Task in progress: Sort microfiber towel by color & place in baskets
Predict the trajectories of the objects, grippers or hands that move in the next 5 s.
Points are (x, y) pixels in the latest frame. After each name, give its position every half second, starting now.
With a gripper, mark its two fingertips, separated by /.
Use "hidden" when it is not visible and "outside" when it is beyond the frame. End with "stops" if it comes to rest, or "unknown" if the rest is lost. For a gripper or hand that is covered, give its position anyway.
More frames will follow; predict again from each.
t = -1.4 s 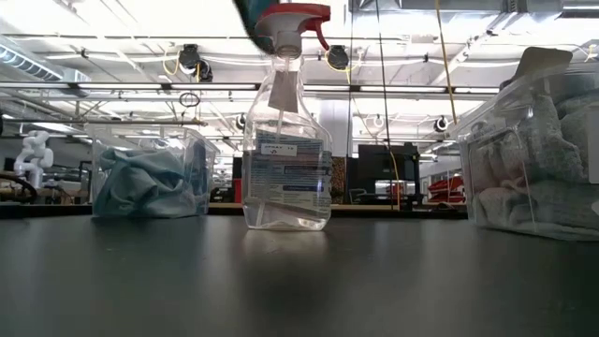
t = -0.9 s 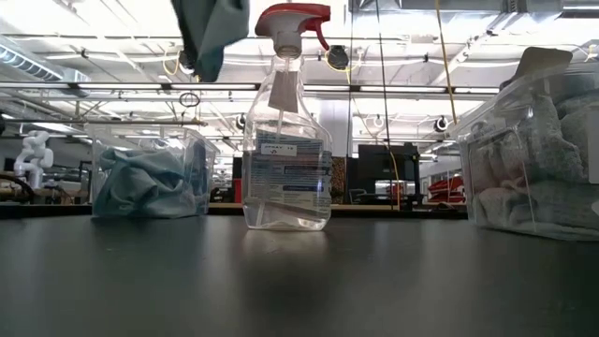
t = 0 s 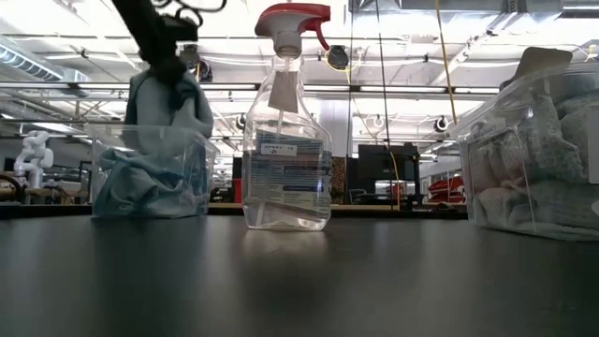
blue microfiber towel: (168, 114) (168, 139) (168, 149) stops
left gripper: (174, 89)/(178, 87) (168, 134)/(171, 132) (157, 154)/(161, 153) (154, 153)/(164, 150) (159, 114)/(170, 111) (154, 48)/(157, 40) (143, 12)/(138, 4) (132, 2)/(122, 0) (126, 5)/(112, 0) (133, 3)/(119, 0) (145, 19)/(130, 4)

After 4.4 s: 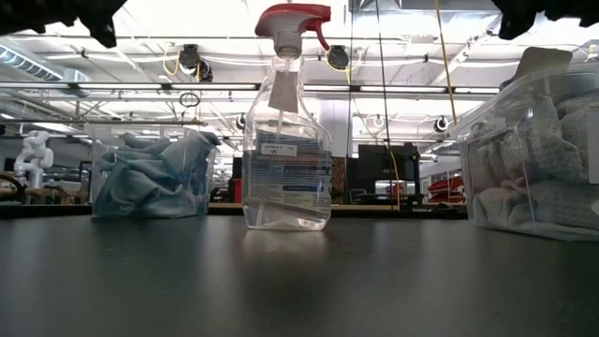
left gripper: (130, 0)/(116, 0) (144, 15)/(129, 0) (150, 36)/(135, 19) (153, 51)/(138, 35) (153, 59)/(138, 42) stops
right gripper: outside (486, 6)/(505, 0) (481, 31)/(502, 12) (476, 55)/(498, 40) (475, 62)/(497, 49) stops

